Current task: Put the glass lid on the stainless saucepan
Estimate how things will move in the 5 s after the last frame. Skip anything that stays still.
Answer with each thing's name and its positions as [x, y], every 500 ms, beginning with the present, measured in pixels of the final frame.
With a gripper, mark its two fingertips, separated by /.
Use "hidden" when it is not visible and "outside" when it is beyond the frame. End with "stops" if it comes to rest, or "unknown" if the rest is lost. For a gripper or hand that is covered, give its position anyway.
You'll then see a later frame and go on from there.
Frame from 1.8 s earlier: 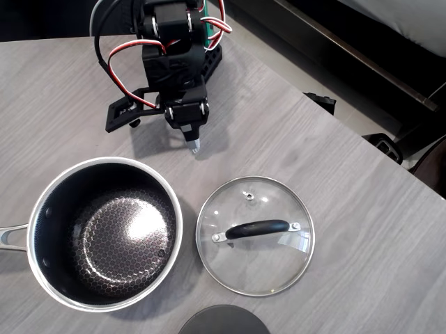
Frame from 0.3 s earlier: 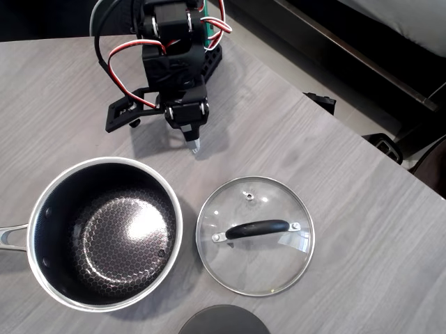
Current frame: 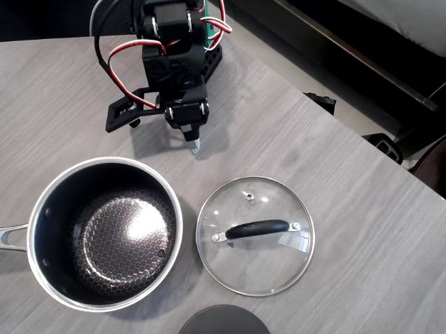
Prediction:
glass lid with black handle: [255, 236] [255, 236] [255, 236] [255, 236] [255, 236] [255, 236] [255, 236] [255, 236] [265, 237] [277, 238] [222, 262]
gripper: [194, 147]/[194, 147] [194, 147]/[194, 147] [194, 147]/[194, 147] [195, 147]/[195, 147] [207, 148]/[208, 151] [250, 161]/[250, 161] [267, 203]/[272, 228] [257, 215]/[260, 240] [261, 222]/[262, 228] [281, 217]/[283, 223] [225, 214]/[226, 221]

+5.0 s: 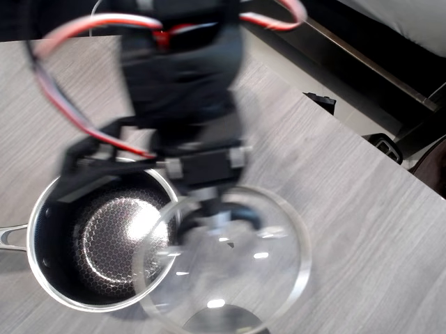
glass lid with black handle: [222, 262] [125, 240] [112, 233] [102, 227] [104, 226] [106, 225] [106, 227] [106, 228] [107, 230] [109, 233] [110, 232]
gripper: [225, 214]/[226, 221] [121, 201]/[119, 207] [88, 194]/[84, 200] [91, 202]/[87, 209] [93, 213]/[90, 220] [95, 218]/[91, 224] [94, 219]/[91, 226] [93, 216]/[90, 222] [92, 222]/[89, 229] [91, 221]/[88, 228] [85, 210]/[76, 227]

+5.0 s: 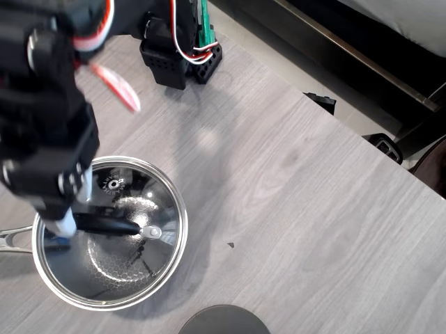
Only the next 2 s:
gripper: [85, 210]/[76, 227] [175, 135]/[174, 136] [188, 150]/[188, 151] stops

